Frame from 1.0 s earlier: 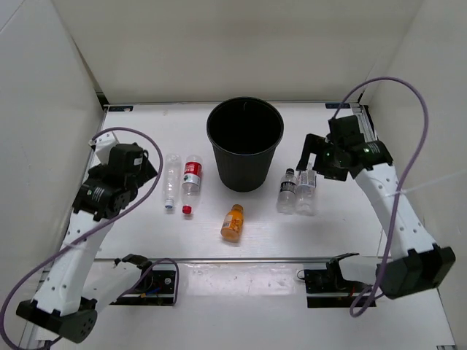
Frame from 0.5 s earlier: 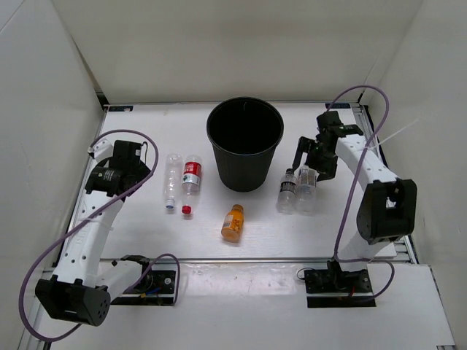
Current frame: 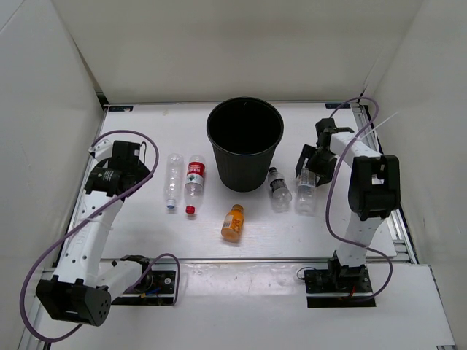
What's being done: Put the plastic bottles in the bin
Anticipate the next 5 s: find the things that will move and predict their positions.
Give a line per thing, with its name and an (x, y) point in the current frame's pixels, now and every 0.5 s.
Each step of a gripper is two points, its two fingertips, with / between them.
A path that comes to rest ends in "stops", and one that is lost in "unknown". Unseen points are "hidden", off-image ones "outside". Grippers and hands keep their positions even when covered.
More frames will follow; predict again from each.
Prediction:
clear bottle with blue label: (306, 190) (311, 163) (280, 87) (257, 148) (243, 151) stops
clear unlabelled bottle: (174, 182) (173, 182) (173, 182) (173, 182) (173, 183) (184, 163) (210, 109) (236, 91) (246, 132) (232, 148) (223, 139)
bottle with red label and cap: (194, 184) (194, 184) (192, 184) (195, 184) (195, 184) (196, 184) (195, 185) (192, 187) (186, 189) (181, 190) (174, 193)
small bottle with black label: (279, 190) (278, 192) (277, 190) (277, 190) (277, 190) (277, 190) (277, 190) (277, 190) (277, 190) (280, 186) (296, 148)
robot's left gripper: (119, 195)/(141, 178) (124, 199)/(146, 182) (131, 206)/(152, 190) (142, 188)/(160, 178) (162, 177)/(180, 170) (171, 181)/(186, 175) (159, 94)/(176, 85) (233, 95)/(259, 94) (165, 107)/(195, 98) (158, 150)/(185, 142) (142, 186)/(164, 172)
robot's right gripper: (298, 178)/(317, 185) (310, 153)/(324, 162) (275, 69)/(291, 77) (284, 78)/(304, 89) (293, 92)/(313, 103) (294, 93)/(315, 103) (294, 102)/(314, 113) (294, 102)/(315, 114) (290, 159)/(307, 176) (274, 181)/(285, 191) (299, 130)/(310, 141)

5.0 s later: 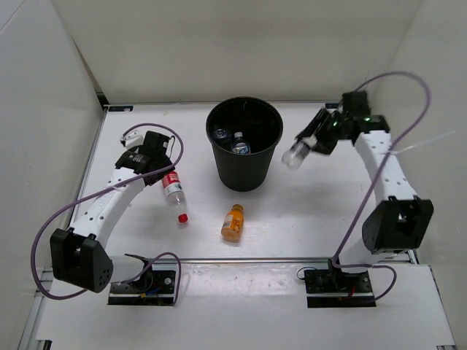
black bin: (244, 143) (244, 143) (249, 142) (250, 141) (250, 141) (250, 141) (249, 141) (232, 131) stops
clear bottle with blue label: (242, 151) (242, 151) (247, 150) (247, 149) (247, 149) (247, 149) (247, 149) (232, 140) stops
clear unlabelled bottle: (223, 139) (223, 139) (228, 141) (230, 137) (230, 136) (230, 136) (229, 136) (215, 125) stops
bottle with red label and cap: (174, 192) (167, 197) (168, 196) (174, 160) (215, 79) (239, 109) (247, 129) (231, 117) (238, 109) (236, 108) (233, 106)
small bottle with black label: (300, 151) (262, 121) (252, 139) (260, 147) (261, 148) (261, 148) (261, 148) hidden hidden hidden hidden
orange bottle: (233, 223) (233, 223) (233, 223) (233, 223) (233, 223) (233, 223) (233, 223) (233, 223) (247, 225) (252, 156) (241, 124)
robot's left gripper: (142, 184)/(163, 170) (153, 196)/(173, 182) (160, 200)/(176, 190) (166, 178)/(176, 172) (202, 77)/(214, 71) (224, 105)/(252, 104) (134, 164)/(159, 150) (123, 198)/(147, 181) (123, 203)/(147, 188) (133, 202)/(156, 187) (133, 198)/(156, 183)
robot's right gripper: (297, 139)/(308, 150) (260, 87)/(278, 98) (271, 98)/(290, 108) (275, 102)/(294, 112) (274, 109)/(293, 120) (284, 121)/(304, 132) (264, 207)/(283, 210) (231, 219)/(253, 220) (235, 224)/(251, 225) (253, 96)/(271, 100) (251, 113)/(275, 120)

